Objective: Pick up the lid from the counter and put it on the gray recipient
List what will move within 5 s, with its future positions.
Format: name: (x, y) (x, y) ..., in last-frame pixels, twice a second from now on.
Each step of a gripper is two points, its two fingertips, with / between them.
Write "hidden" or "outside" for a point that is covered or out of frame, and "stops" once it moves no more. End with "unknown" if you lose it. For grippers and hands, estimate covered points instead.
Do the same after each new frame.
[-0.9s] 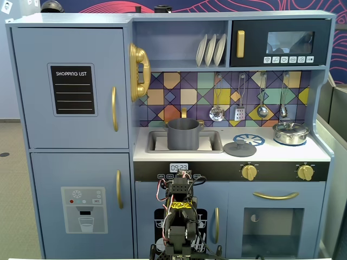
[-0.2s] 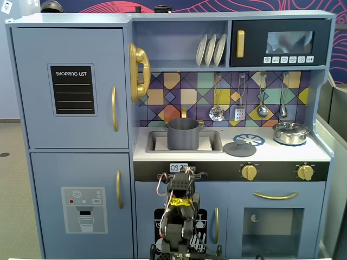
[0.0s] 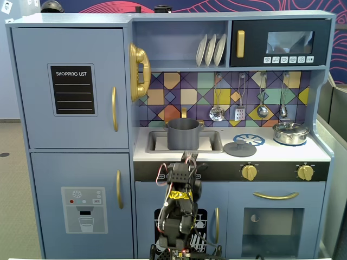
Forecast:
gray pot lid: (240, 148) (240, 148) (240, 148) (240, 148) (240, 148) (236, 140) (213, 119) (195, 117) (181, 121) (182, 122) (184, 122)
black robot gripper: (191, 176)/(198, 177) (216, 148)/(227, 151) (230, 145)/(241, 147) (234, 143)/(245, 145) (237, 141)/(244, 143) (233, 133)/(239, 134) (210, 113)/(217, 114) (192, 111)/(198, 112) (178, 115)/(185, 115) (178, 116)/(187, 116) (177, 115)/(189, 115)

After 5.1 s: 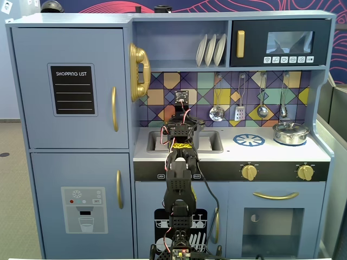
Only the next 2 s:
black robot gripper: (177, 115)/(190, 115) (176, 127)/(188, 127) (182, 175)/(189, 175) (181, 187)/(186, 187) (181, 190)/(185, 190)

